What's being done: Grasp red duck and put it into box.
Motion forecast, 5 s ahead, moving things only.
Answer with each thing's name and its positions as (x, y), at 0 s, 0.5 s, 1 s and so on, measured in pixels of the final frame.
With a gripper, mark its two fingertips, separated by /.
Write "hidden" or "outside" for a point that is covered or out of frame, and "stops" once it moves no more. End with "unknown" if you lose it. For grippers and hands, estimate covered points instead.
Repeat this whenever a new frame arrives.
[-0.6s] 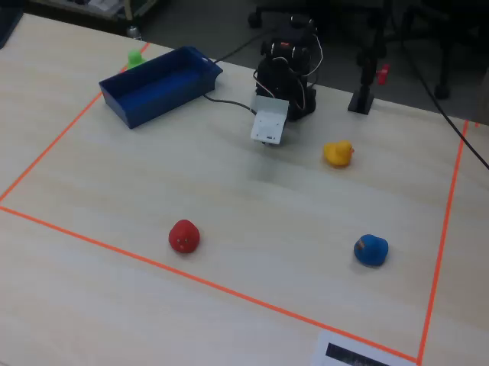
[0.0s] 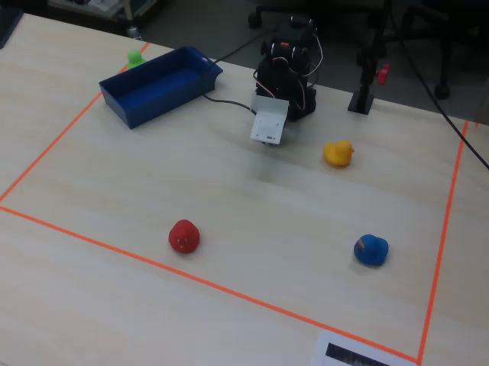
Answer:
gripper: (267, 145)/(267, 145) (267, 145)/(267, 145) (267, 145)/(268, 145) (267, 145)/(268, 145) (263, 152)/(263, 152) (239, 153)/(239, 153) (201, 167)/(213, 169) (187, 203)/(206, 209) (168, 221)/(193, 232) (165, 230)/(193, 245) (165, 240)/(189, 253)

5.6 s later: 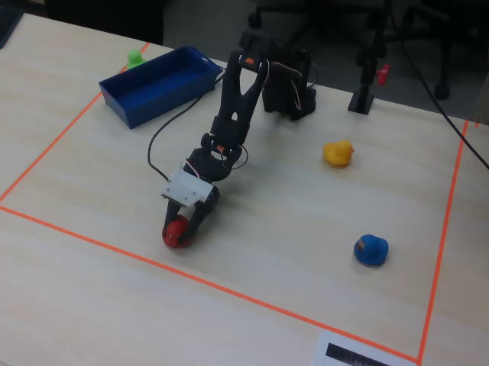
red duck: (178, 232) (156, 143) (124, 60) (136, 47) (156, 65) (154, 72) (154, 88) stops
gripper: (161, 239)/(166, 242) (144, 159)/(147, 162) (104, 54)/(103, 56) (130, 50)/(129, 53) (148, 66)/(147, 69) (145, 68)/(144, 75) (140, 69)/(139, 72) (186, 117)/(186, 117) (266, 145)/(266, 145) stops

